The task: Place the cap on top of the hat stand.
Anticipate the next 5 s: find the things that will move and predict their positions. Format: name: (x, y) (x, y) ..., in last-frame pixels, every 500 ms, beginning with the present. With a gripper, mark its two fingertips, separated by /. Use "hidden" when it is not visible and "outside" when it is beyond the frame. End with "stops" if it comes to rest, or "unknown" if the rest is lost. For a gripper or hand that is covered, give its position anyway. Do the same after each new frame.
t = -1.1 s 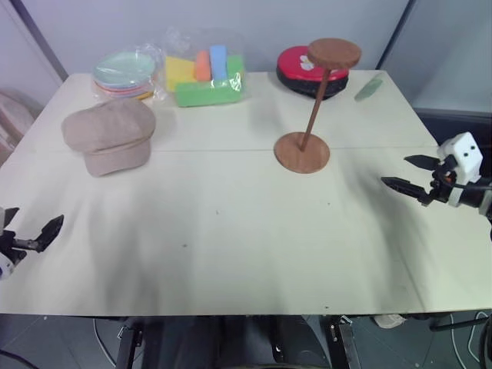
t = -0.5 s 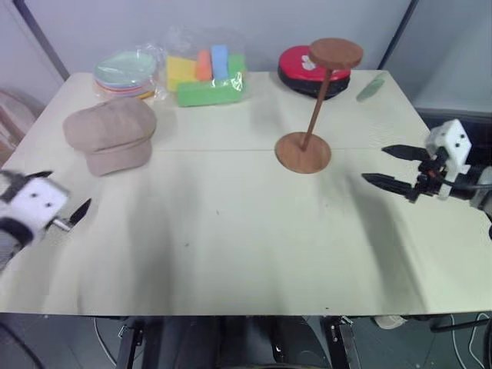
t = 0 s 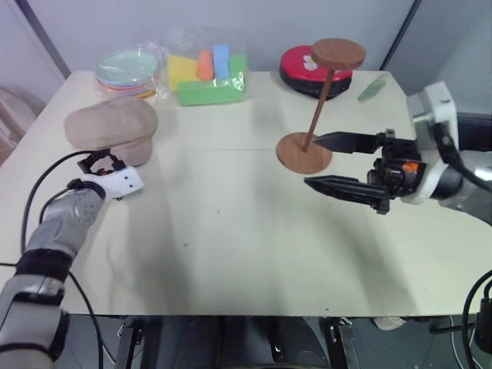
beige cap: (111, 134) (110, 132) (132, 108) (244, 1) (311, 29) (324, 62) (329, 81) (322, 80) (323, 75) (328, 69) (320, 79)
left gripper: (110, 150)/(125, 171) (102, 143)/(112, 157) (113, 118)/(121, 124) (212, 0)/(218, 0) (263, 36)/(268, 50) (271, 80)/(273, 113) (247, 110)/(254, 152) (214, 109)/(226, 135) (207, 105)/(219, 127) (206, 102)/(219, 125) (207, 98)/(220, 120)
right gripper: (313, 141)/(304, 180) (326, 129)/(311, 165) (358, 116)/(337, 149) (462, 90)/(428, 123) (444, 106)/(409, 140) (403, 129)/(368, 165) (359, 141)/(329, 177) (306, 111)/(294, 145) (306, 105)/(302, 127) (327, 95)/(326, 110) (339, 108)/(329, 128)

